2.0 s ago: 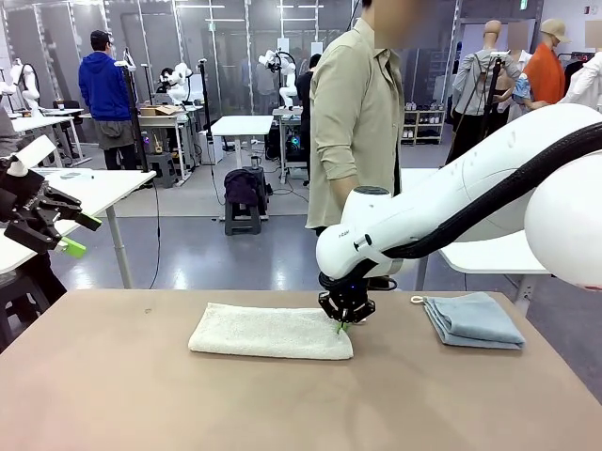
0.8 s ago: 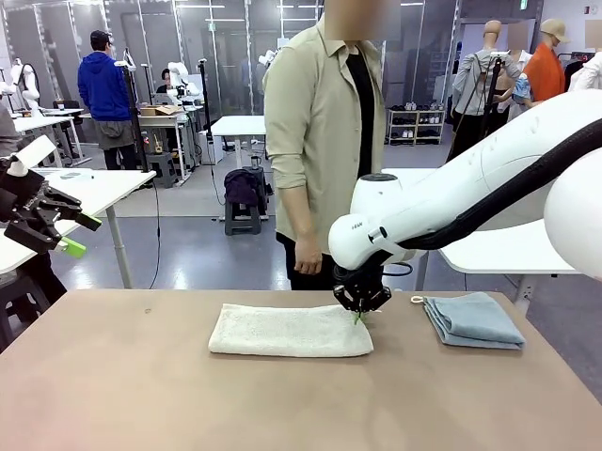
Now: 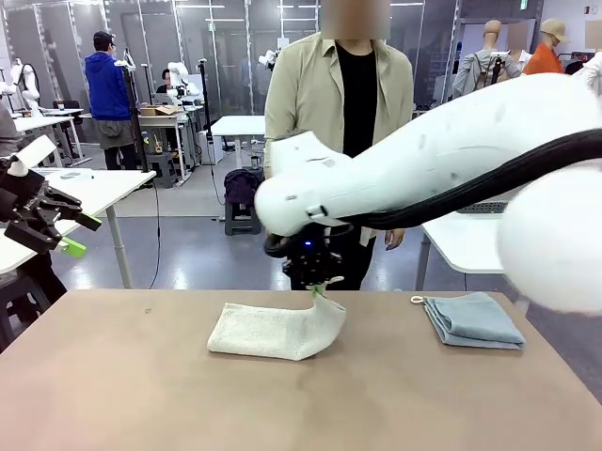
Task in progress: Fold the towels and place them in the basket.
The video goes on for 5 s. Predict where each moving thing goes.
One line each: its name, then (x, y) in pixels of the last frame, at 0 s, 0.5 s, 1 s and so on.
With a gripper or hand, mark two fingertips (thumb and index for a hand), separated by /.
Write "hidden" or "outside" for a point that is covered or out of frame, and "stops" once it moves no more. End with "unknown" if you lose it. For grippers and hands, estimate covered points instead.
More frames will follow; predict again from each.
white towel: (278, 330) (259, 330) (254, 330) (250, 328) stops
hand on the left: (284, 249)/(278, 256) (280, 239)/(275, 247) (258, 242)/(253, 250) (226, 238)/(220, 246) (212, 235)/(207, 244) (225, 237)/(219, 245) (241, 238)/(235, 246) (257, 239)/(251, 247) (265, 240)/(260, 249) (274, 241)/(268, 250) (273, 244)/(268, 251)
hand on the right: (387, 242)/(388, 250) outside outside (325, 236)/(328, 246) (320, 235)/(323, 245) (330, 238)/(334, 248) outside outside outside (374, 259)/(379, 269) outside
robot's right gripper: (321, 296)/(319, 296) (266, 299)/(265, 300) (242, 302)/(240, 302) (224, 302)/(223, 301) (230, 306)/(221, 305) (234, 298)/(208, 292) (250, 287)/(220, 282) (268, 288)/(237, 285) (283, 276)/(251, 277) (314, 298)/(281, 303) (346, 296)/(312, 294)

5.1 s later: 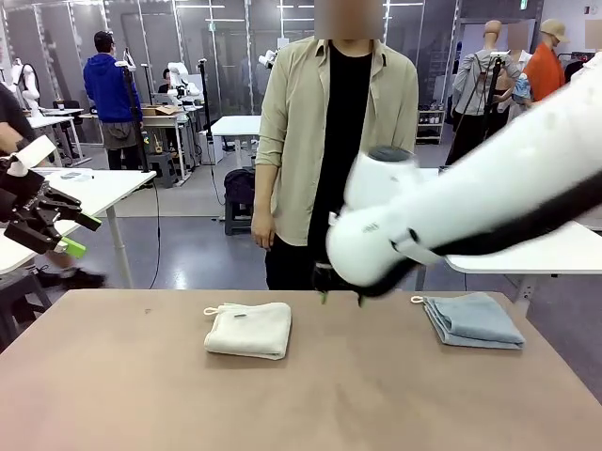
hand on the left: (273, 244)/(268, 251) (269, 249)/(265, 257) (262, 261)/(257, 267) (262, 263)/(255, 268) (272, 258)/(266, 263) (283, 255)/(278, 261) (284, 252)/(279, 258) (281, 250)/(277, 256) (281, 250)/(276, 256) stops
hand on the right: outside (384, 244)/(388, 255) outside (349, 261)/(353, 271) outside outside outside outside outside outside outside
robot's right gripper: (358, 304)/(323, 300) (360, 326)/(326, 314) (358, 314)/(325, 299) (357, 315)/(325, 300) (357, 315)/(325, 300) (357, 315)/(325, 300) (348, 317)/(316, 302) (316, 328)/(286, 313) (304, 329)/(275, 313) (298, 330)/(270, 315) (293, 335)/(265, 321)

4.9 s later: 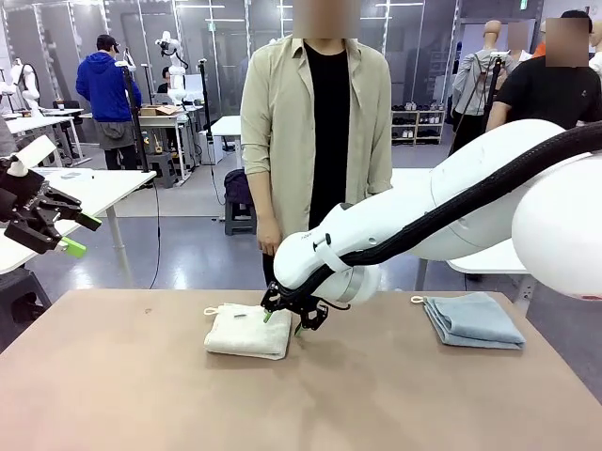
white towel: (248, 331) (248, 331) (248, 331) (248, 331) (248, 332) (250, 328) (285, 320) (336, 309) (384, 300) (427, 291) (443, 285)
hand on the left: (280, 250)/(275, 256) (264, 254)/(259, 259) (252, 256)/(248, 262) (259, 256)/(254, 262) (266, 256)/(260, 261) (273, 257)/(268, 262) stops
hand on the right: outside outside (345, 229)/(348, 240) (350, 230)/(354, 241) (356, 231)/(360, 241) outside outside outside outside (365, 247)/(369, 255) (364, 247)/(369, 254)
robot's right gripper: (294, 334)/(266, 320) (287, 334)/(266, 324) (278, 331)/(273, 329) (277, 331)/(275, 330) (277, 330)/(275, 329) (275, 325)/(273, 324) (296, 297)/(294, 296) (347, 276)/(345, 275) (401, 269)/(399, 268) (430, 262)/(427, 261) (445, 255)/(443, 255)

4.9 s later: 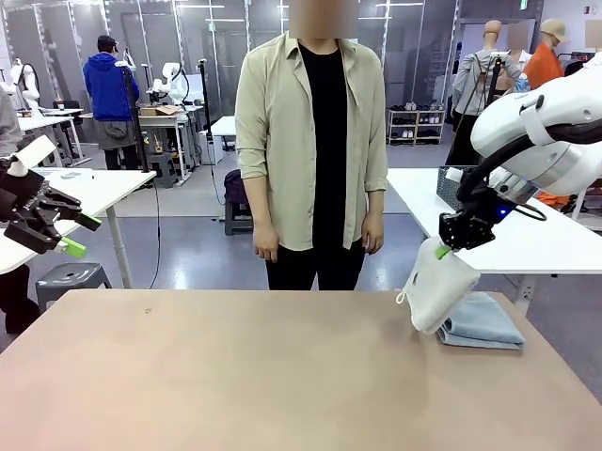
white towel: (441, 286) (451, 281) (451, 282) (448, 284) (453, 288) (458, 292) (463, 295) (470, 300) (474, 306) stops
hand on the left: (277, 257)/(272, 262) (277, 257)/(271, 262) (276, 257)/(270, 262) (276, 257)/(271, 262) (277, 257)/(272, 261) (280, 256)/(275, 261) (283, 256)/(278, 261) (286, 255)/(282, 260) (292, 253)/(288, 258) (300, 251)/(295, 255) (307, 249)/(301, 254)
hand on the right: (364, 247)/(369, 255) (363, 246)/(368, 254) (364, 246)/(369, 254) (365, 246)/(369, 254) (366, 247)/(371, 254) (369, 248)/(373, 255) (372, 249)/(376, 256) (375, 249)/(378, 257) (380, 249)/(384, 257) (387, 249)/(390, 258) (391, 250)/(395, 259)
robot's right gripper: (442, 257)/(440, 256) (452, 253)/(450, 253) (453, 254)/(450, 253) (451, 256)/(448, 255) (455, 261)/(453, 260) (472, 263)/(470, 262) (479, 276)/(477, 275) (492, 284)/(486, 281) (506, 289)/(483, 280) (515, 280)/(486, 270) (544, 239)/(508, 232)

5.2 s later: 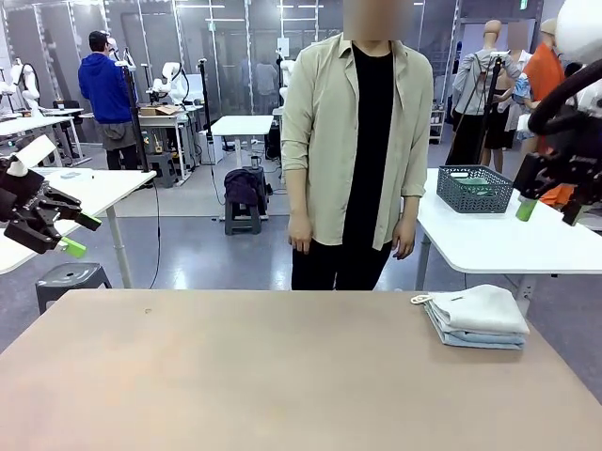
white towel: (477, 309) (477, 309) (477, 309) (477, 309) (479, 309) (480, 301) (471, 241) (465, 151) (468, 156) (475, 180) (475, 181)
blue towel: (474, 320) (474, 320) (474, 320) (474, 320) (476, 321) (477, 314) (467, 252) (465, 157) (468, 164) (475, 190) (475, 192)
hand on the left: (309, 249)/(304, 254) (316, 259)/(310, 264) (322, 274)/(316, 281) (371, 271)/(370, 285) (426, 279)/(420, 300) (459, 292)/(440, 315) (446, 227)/(443, 249) (464, 162)/(459, 172) (480, 159)/(477, 168) (494, 171)/(489, 179) (459, 187)/(454, 196)
hand on the right: (393, 250)/(397, 259) (393, 252)/(396, 260) (392, 253)/(395, 261) (386, 250)/(390, 259) (381, 241)/(385, 249) (379, 225)/(384, 233) (396, 203)/(403, 210) (447, 148)/(456, 155) (454, 144)/(462, 153) (446, 164)/(456, 173) (432, 161)/(440, 168)
robot's left gripper: (83, 252)/(98, 227) (83, 252)/(98, 227) (83, 252)/(98, 227) (83, 252)/(98, 227) (82, 252)/(98, 227) (57, 179)/(60, 167) (32, 71)/(8, 81) outside outside stops
robot's right gripper: (562, 224)/(521, 218) (570, 219)/(526, 215) (571, 219)/(526, 215) (571, 219)/(526, 215) (571, 219)/(527, 215) (595, 177)/(548, 170) outside/(581, 88) outside outside outside outside

